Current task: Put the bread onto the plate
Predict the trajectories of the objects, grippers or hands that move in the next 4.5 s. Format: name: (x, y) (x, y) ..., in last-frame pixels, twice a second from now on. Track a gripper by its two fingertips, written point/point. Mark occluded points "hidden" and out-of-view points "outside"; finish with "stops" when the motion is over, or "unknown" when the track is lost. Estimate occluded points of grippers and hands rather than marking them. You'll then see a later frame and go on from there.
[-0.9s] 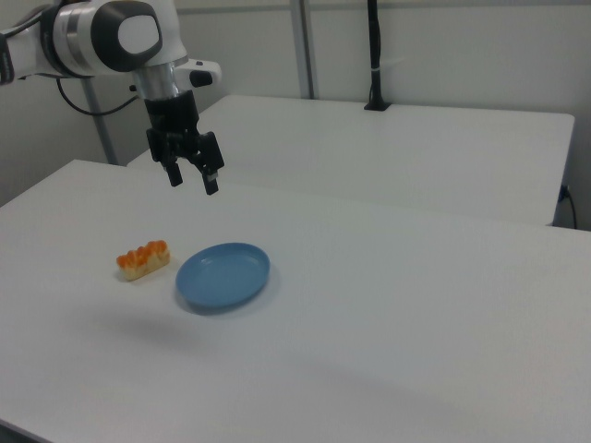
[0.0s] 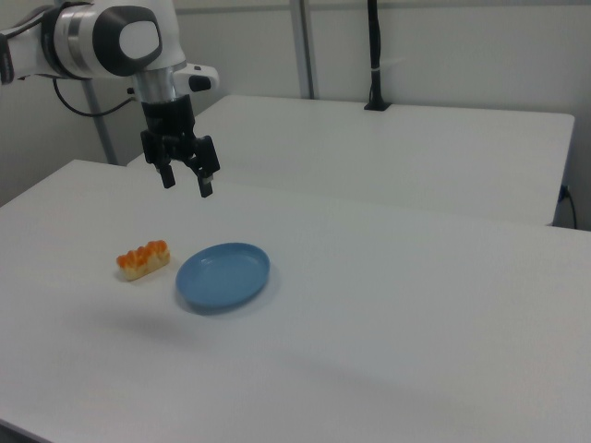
orange-topped bread: (143, 260) (143, 260) (143, 260) (143, 260) (143, 260) (144, 258) (156, 258) (197, 258) (219, 261) (218, 270)
gripper: (207, 194)/(173, 186) (207, 194)/(173, 186) (205, 194)/(171, 186) (175, 200)/(147, 188) (141, 243)/(122, 229) (147, 264)/(131, 254) (146, 252)/(142, 250) (197, 232)/(192, 231) (224, 271)/(208, 268) (225, 226)/(197, 219)

